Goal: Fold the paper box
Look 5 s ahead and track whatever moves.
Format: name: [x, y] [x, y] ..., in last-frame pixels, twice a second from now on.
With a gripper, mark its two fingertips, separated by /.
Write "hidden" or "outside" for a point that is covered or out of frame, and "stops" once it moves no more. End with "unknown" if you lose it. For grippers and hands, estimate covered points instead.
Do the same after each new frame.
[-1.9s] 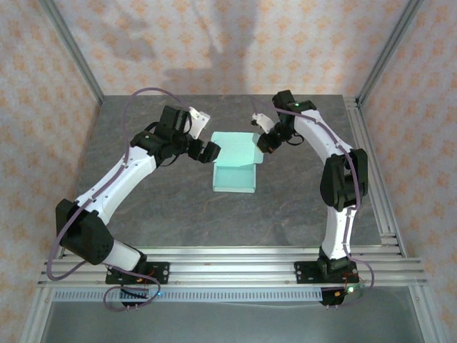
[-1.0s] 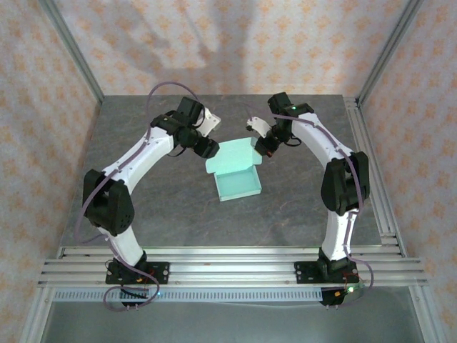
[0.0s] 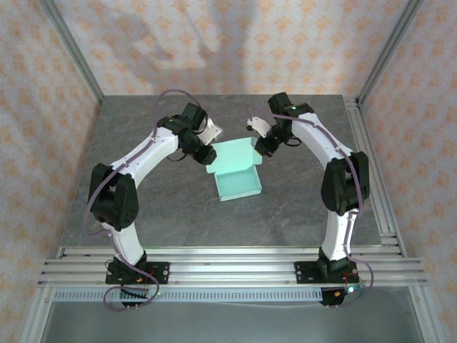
mint green paper box: [235, 168] [236, 168] [237, 167] [237, 163] [236, 156] [239, 153] [238, 155] [238, 160] stops
robot's left gripper: [207, 156]/[212, 159] [207, 162]/[209, 163] [209, 163]/[210, 164] [211, 158]/[211, 159] [214, 149]/[214, 149] [218, 146]/[218, 146] [221, 149]/[221, 149] [221, 153]/[221, 153] [218, 156]/[218, 156] stops
robot's right gripper: [258, 152]/[258, 151] [258, 151]/[258, 151] [258, 151]/[258, 151] [259, 147]/[259, 147] [258, 144]/[258, 144] [259, 143]/[259, 143] [259, 149]/[259, 149] [259, 154]/[259, 154] [252, 154]/[265, 154] [262, 147]/[285, 149] [265, 125]/[281, 133]

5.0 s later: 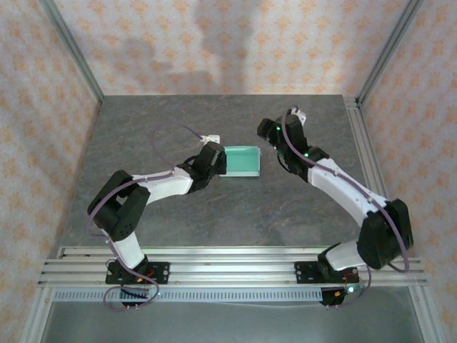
robot's left gripper: [218, 157]/[219, 157] [212, 170]/[223, 171] [203, 158]/[223, 159] [210, 162]/[223, 160] [212, 168]/[220, 166] [212, 168]/[221, 167] [214, 164]/[222, 161] [219, 163]/[221, 163] [216, 163]/[217, 162] [215, 164]/[216, 163] [210, 165]/[216, 162]
robot's right gripper: [265, 124]/[281, 133] [251, 149]/[267, 156] [250, 157]/[264, 162] [252, 160]/[262, 163] [254, 164]/[260, 166] [254, 163]/[260, 165] [256, 159]/[263, 162] [256, 159]/[263, 162] [253, 155]/[267, 163] [245, 148]/[255, 156] [247, 149]/[252, 154]

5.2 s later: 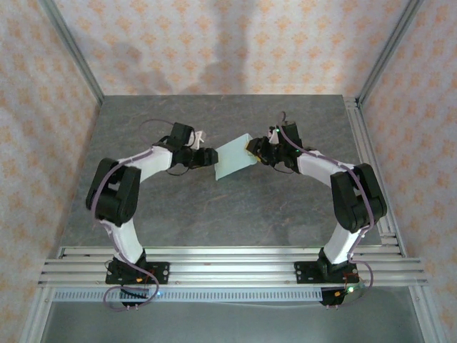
mint green paper box: [236, 156] [238, 150] [239, 149] [241, 153] [243, 157] [243, 160] [241, 172] [239, 177] [238, 181] stops
robot's left gripper: [207, 162]/[218, 160] [216, 154]/[237, 170] [217, 152]/[233, 170] [216, 150]/[230, 166] [222, 154]/[230, 164] [224, 160]/[229, 169] [227, 173]/[233, 183] [221, 178]/[227, 187] [222, 185]/[228, 193] stops
robot's right gripper: [247, 149]/[252, 153] [251, 145]/[256, 151] [257, 145]/[260, 152] [256, 147]/[259, 153] [258, 150]/[261, 157] [260, 151]/[268, 163] [275, 148]/[291, 152] [276, 157]/[293, 154] [267, 170]/[275, 160] [259, 167]/[263, 159] [256, 165]/[259, 160]

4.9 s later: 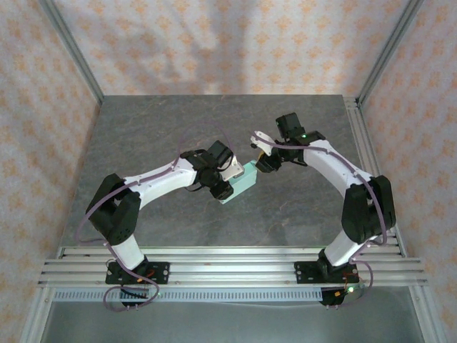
robot's left gripper: [222, 185]/[228, 193] [222, 185]/[228, 193] [220, 183]/[229, 194] [220, 183]/[228, 193] [221, 183]/[229, 192] [222, 183]/[230, 193] [220, 177]/[232, 189] [219, 171]/[238, 179] [218, 175]/[225, 176] [218, 179]/[223, 179] [220, 180]/[222, 180]
robot's right gripper: [257, 165]/[260, 159] [256, 162]/[256, 162] [257, 165]/[257, 165] [259, 167]/[259, 167] [260, 168]/[260, 168] [262, 171]/[262, 171] stops

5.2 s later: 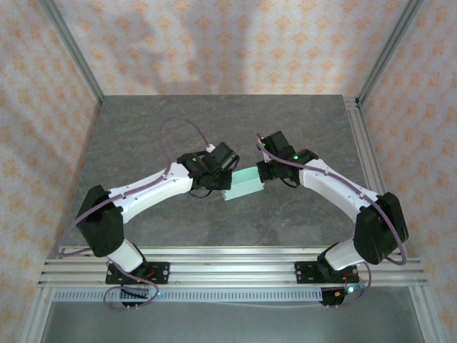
robot's left gripper: [221, 180]/[222, 180] [224, 181]/[224, 181] [225, 179]/[225, 179] [227, 180]/[227, 180] [227, 182]/[227, 182] [223, 180]/[236, 178] [218, 177]/[229, 174] [220, 181]/[228, 178] stops
robot's right gripper: [265, 169]/[265, 169] [266, 169]/[266, 169] [267, 169]/[267, 169] [267, 168]/[267, 168] [267, 170]/[267, 170] [265, 169]/[266, 169] [264, 169]/[264, 169] [261, 171]/[270, 168] [257, 166]/[276, 163] [256, 170]/[268, 171] [257, 167]/[272, 169]

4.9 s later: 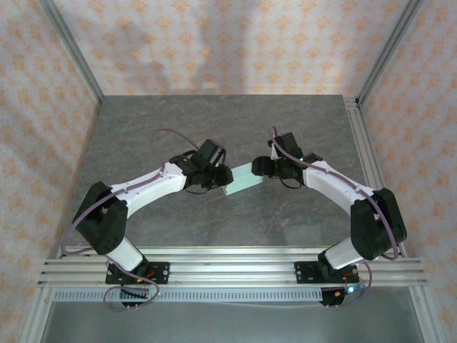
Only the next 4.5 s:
robot's left gripper: [223, 181]/[229, 179] [223, 181]/[229, 179] [223, 180]/[229, 178] [223, 180]/[229, 178] [221, 180]/[232, 177] [217, 173]/[229, 170] [222, 180]/[227, 179] [227, 178]/[227, 178] [217, 171]/[234, 168] [218, 165]/[235, 166]
robot's right gripper: [255, 168]/[270, 170] [261, 164]/[264, 165] [262, 161]/[262, 162] [258, 160]/[263, 163] [258, 160]/[264, 164] [257, 159]/[263, 163] [257, 159]/[263, 162] [261, 156]/[263, 157] [260, 152]/[273, 159] [261, 156]/[273, 164]

